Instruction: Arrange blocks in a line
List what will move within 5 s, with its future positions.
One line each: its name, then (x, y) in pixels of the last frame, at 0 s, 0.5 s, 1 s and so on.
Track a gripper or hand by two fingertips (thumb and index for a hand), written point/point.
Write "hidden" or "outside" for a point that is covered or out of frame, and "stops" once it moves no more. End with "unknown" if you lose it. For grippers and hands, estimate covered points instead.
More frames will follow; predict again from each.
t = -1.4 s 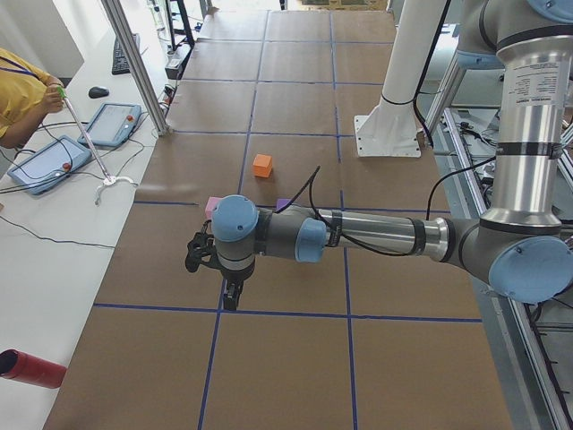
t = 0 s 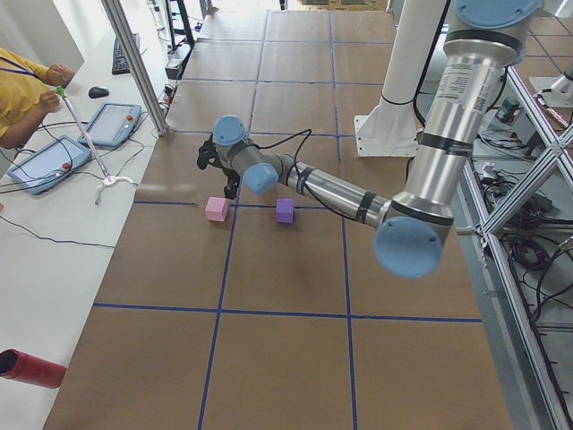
orange block: hidden hidden (262, 166) (262, 168) (258, 183) (254, 194) (251, 205) (249, 211) (249, 211) hidden hidden
black robot gripper: (229, 199)/(233, 191) (241, 190)/(244, 181) (253, 181)/(256, 172) (259, 176)/(261, 168) (253, 192)/(256, 184) (249, 203)/(252, 195) (245, 214)/(248, 206) (227, 231)/(231, 221) (198, 255)/(202, 243) (208, 300)/(213, 287) (210, 312)/(215, 298)
human hand (using mouse and keyboard) on the right: (64, 82)/(73, 77) (77, 87)/(88, 83) (90, 92)/(102, 89) (96, 94)/(108, 92) (96, 94)/(108, 92) (96, 94)/(108, 92) (96, 94)/(108, 92) (95, 94)/(108, 91) (95, 90)/(109, 87) (111, 60)/(120, 56) (110, 60)/(120, 56)

